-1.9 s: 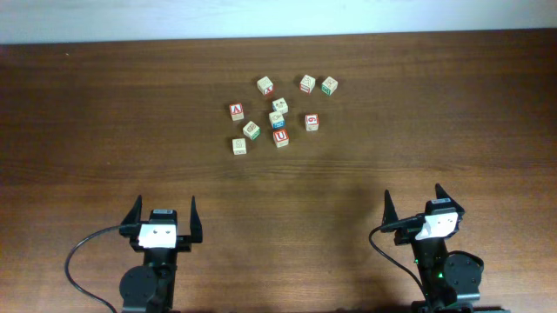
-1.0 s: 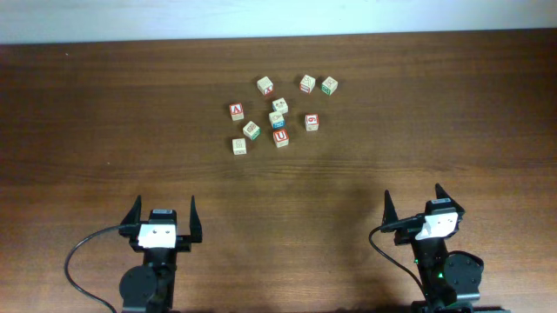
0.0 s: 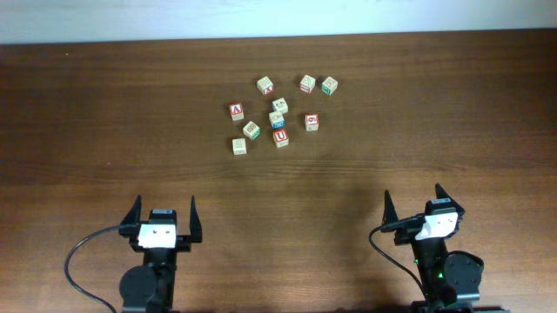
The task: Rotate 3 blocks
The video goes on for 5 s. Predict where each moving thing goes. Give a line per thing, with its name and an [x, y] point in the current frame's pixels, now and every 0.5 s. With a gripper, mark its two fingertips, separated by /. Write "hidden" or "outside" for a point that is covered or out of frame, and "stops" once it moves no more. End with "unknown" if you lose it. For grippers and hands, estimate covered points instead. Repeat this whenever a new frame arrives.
red 9 block: [312, 122] [312, 122] [312, 122] [312, 122] [312, 122] [312, 122] [312, 122] [312, 122] [312, 122] hidden [338, 144]
robot's left gripper: [142, 196]/[191, 197] [142, 196]/[191, 197] [142, 196]/[191, 197] [142, 196]/[191, 197] [139, 193]/[189, 193] [123, 176]/[179, 178] [126, 121]/[182, 130] [164, 128]/[208, 137] stops
robot's right gripper: [388, 192]/[433, 185] [388, 192]/[433, 185] [388, 192]/[433, 185] [388, 192]/[433, 185] [378, 194]/[423, 181] [379, 177]/[426, 157] [370, 128]/[410, 120] [303, 108]/[337, 104] [296, 113]/[324, 109] [303, 117]/[315, 115] [328, 115]/[335, 115]

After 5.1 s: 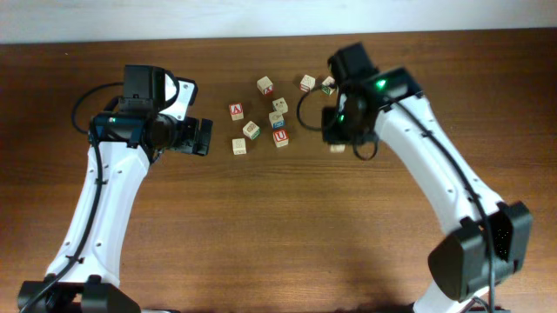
red 9 block: [338, 144] [332, 183] stops
red U block: [280, 137] [280, 137] hidden hidden hidden [311, 179] [310, 181] [310, 181] [310, 181] [310, 181] [316, 185]
blue letter block: [276, 120] [276, 120] [276, 120] [276, 120] [276, 120] [276, 120] [276, 120] hidden hidden [297, 170] [300, 180]
robot's right gripper: [332, 137]/[339, 137] [326, 176]/[340, 176] [276, 116]/[300, 107] [272, 138]/[290, 129] [285, 142]/[293, 140] [307, 175]/[316, 176] [291, 153]/[314, 153] [265, 117]/[290, 106] [269, 118]/[281, 112] [286, 132]/[294, 131] [294, 175]/[305, 176]

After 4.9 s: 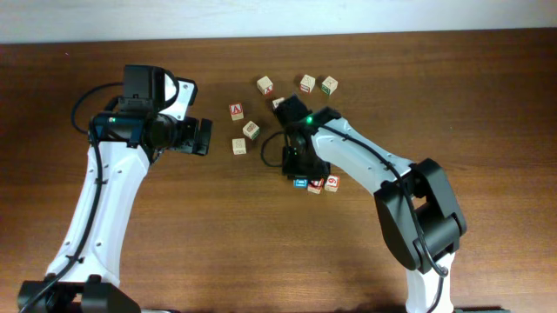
red 9 block: [332, 183] [332, 183] [332, 183] [326, 183] [320, 185] stops
robot's right gripper: [294, 175]/[304, 175] [292, 179]/[309, 179] [345, 190]/[349, 190] [334, 183]/[334, 183] [314, 139]/[314, 139] [293, 163]/[293, 163] [295, 175]/[295, 175] [320, 164]/[322, 165] [319, 176]/[321, 176] [315, 176]/[317, 176] [333, 136]/[339, 136]

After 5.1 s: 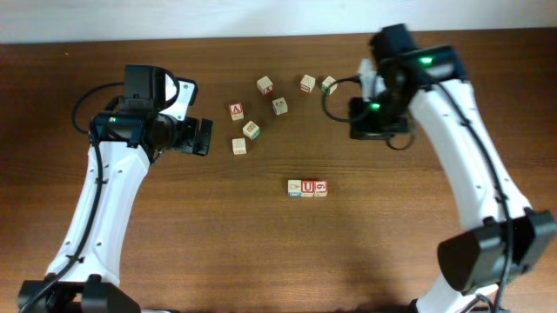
red 9 block: [320, 188] [320, 188] [318, 188] [318, 188] [318, 188] [318, 188] [319, 189] [317, 189] [316, 189] [310, 183] [298, 179]
red U block: [307, 188] [307, 188] [306, 188] [305, 188] [305, 188] [305, 188] [305, 189] [305, 189] [303, 188] [297, 184] [289, 181]
blue letter block: [294, 188] [294, 188] [293, 188] [292, 188] [292, 188] [292, 188] [292, 188] [292, 188] [291, 188] [285, 186] [280, 185]
robot's left gripper: [166, 127]/[209, 136] [202, 122]/[240, 126] [271, 176]/[272, 176] [275, 185]/[277, 185] [281, 183]/[281, 183] [283, 187]/[283, 187] [286, 187]/[286, 187] [286, 187]/[286, 187] [284, 187]/[284, 187] [280, 186]/[280, 186] [274, 186]/[274, 186]
robot's right gripper: [351, 136]/[358, 136] [341, 174]/[349, 174] [336, 183]/[338, 183] [330, 187]/[330, 187] [331, 181]/[331, 181] [331, 181]/[331, 181] [329, 187]/[329, 187] [326, 189]/[326, 189] [325, 188]/[325, 188] [318, 184]/[319, 184] [305, 179]/[305, 179]

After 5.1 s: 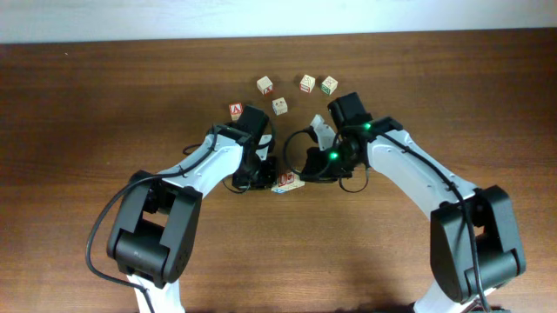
robot's left gripper: [273, 187]/[273, 187] [278, 189]/[278, 189] [247, 150]/[247, 150] [243, 149]/[243, 149] [196, 134]/[240, 132] [195, 134]/[240, 132] [195, 134]/[240, 132] [195, 134]/[240, 131] [195, 134]/[240, 131] [144, 141]/[196, 146] [144, 189]/[194, 194]
robot's right gripper: [301, 178]/[301, 178] [284, 179]/[284, 179] [288, 176]/[288, 176] [287, 172]/[291, 172] [356, 153]/[407, 142] [426, 180]/[488, 171] [424, 167]/[473, 173] [402, 186]/[446, 189] stops

